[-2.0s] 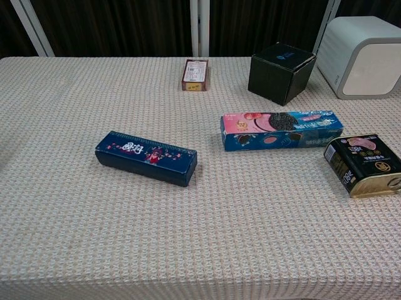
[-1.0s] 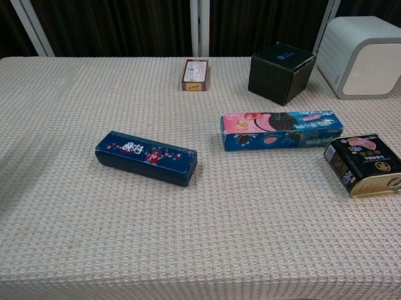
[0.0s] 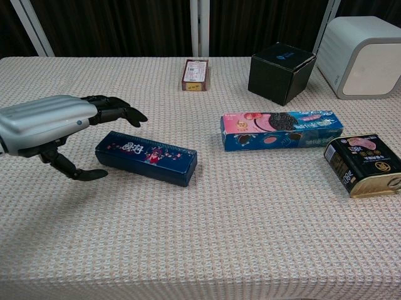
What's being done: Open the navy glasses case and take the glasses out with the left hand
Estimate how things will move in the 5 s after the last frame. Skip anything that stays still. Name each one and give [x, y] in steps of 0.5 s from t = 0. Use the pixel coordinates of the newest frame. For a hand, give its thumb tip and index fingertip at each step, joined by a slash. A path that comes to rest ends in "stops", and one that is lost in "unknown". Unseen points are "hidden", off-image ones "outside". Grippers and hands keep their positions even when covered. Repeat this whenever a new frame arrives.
navy glasses case: [147, 158] [147, 158] [147, 158] [145, 158] [147, 158] [146, 156] [145, 156] [143, 157] [143, 153] stops
left hand: [108, 173]/[139, 126] [122, 167]/[146, 137] [122, 164]/[143, 138] [125, 163]/[139, 140] [127, 160]/[142, 142] [130, 155]/[140, 140] [129, 151]/[137, 140] [127, 146]/[133, 138] [122, 131]/[131, 110] [113, 125]/[125, 80] [108, 152]/[126, 100]

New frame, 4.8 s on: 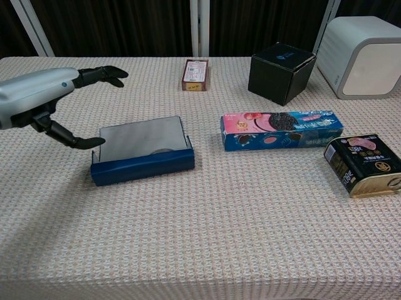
navy glasses case: [142, 151] [142, 151] [142, 154] [137, 165] [131, 177] [131, 177] [131, 177] [118, 172] [94, 162] [86, 159] [86, 159]
wire-frame glasses: [143, 161] [143, 161] [143, 163] [145, 171] [147, 179] [147, 179] [147, 179] [137, 172] [115, 159] [109, 156] [108, 156]
left hand: [105, 141]/[123, 86] [112, 169]/[130, 121] [113, 192]/[126, 153] [114, 210]/[117, 181] [123, 206]/[132, 178] [168, 189]/[189, 152] [185, 200]/[206, 166] [170, 181]/[181, 155] [149, 158]/[153, 139] [150, 129]/[154, 122] [142, 118]/[156, 123]

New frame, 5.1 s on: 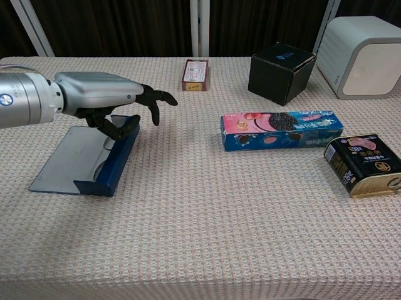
navy glasses case: [86, 159] [79, 162] [60, 174] [46, 191] [36, 209] [36, 210] [36, 211] [36, 211] [36, 211] [40, 205] [48, 193]
wire-frame glasses: [108, 156] [102, 156] [84, 157] [60, 170] [46, 183] [45, 183] [44, 183] [44, 183] [44, 183] [50, 178] [56, 168]
left hand: [139, 116]/[157, 125] [123, 118]/[131, 132] [92, 116]/[92, 134] [60, 125]/[52, 145] [43, 141]/[31, 159] [43, 164]/[62, 138] [47, 178]/[74, 147] [50, 177]/[68, 159] [53, 174]/[68, 159] [58, 168]/[67, 158] [63, 157]/[70, 148]

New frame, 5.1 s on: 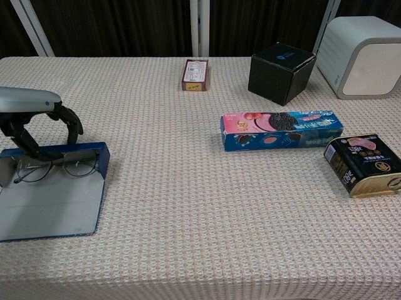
navy glasses case: [49, 191] [65, 171] [76, 159] [85, 146] [88, 137] [90, 131] [91, 131] [88, 127] stops
wire-frame glasses: [57, 166] [73, 153] [83, 149] [89, 146] [91, 139] [92, 138] [86, 144] [85, 137] stops
left hand: [64, 155]/[70, 147] [80, 140]/[86, 130] [89, 129]/[95, 120] [94, 117]/[99, 108] [96, 110]/[101, 99] [98, 104]/[103, 95] [105, 103]/[108, 97] [99, 101]/[107, 88] [101, 104]/[112, 77] [83, 128]/[92, 106] [81, 142]/[88, 123]

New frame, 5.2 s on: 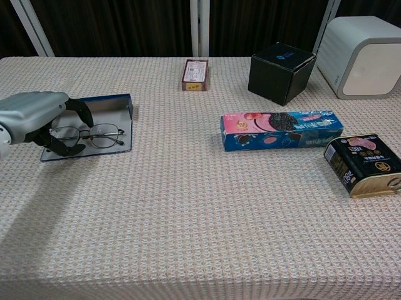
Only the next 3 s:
wire-frame glasses: [85, 137] [81, 140] [84, 138] [87, 156] [90, 185] [93, 195] [93, 195]
left hand: [85, 146]/[91, 127] [81, 143]/[83, 139] [83, 140]/[85, 137] [86, 157]/[89, 154] [90, 187]/[99, 165] [87, 189]/[105, 135] [75, 174]/[96, 114]

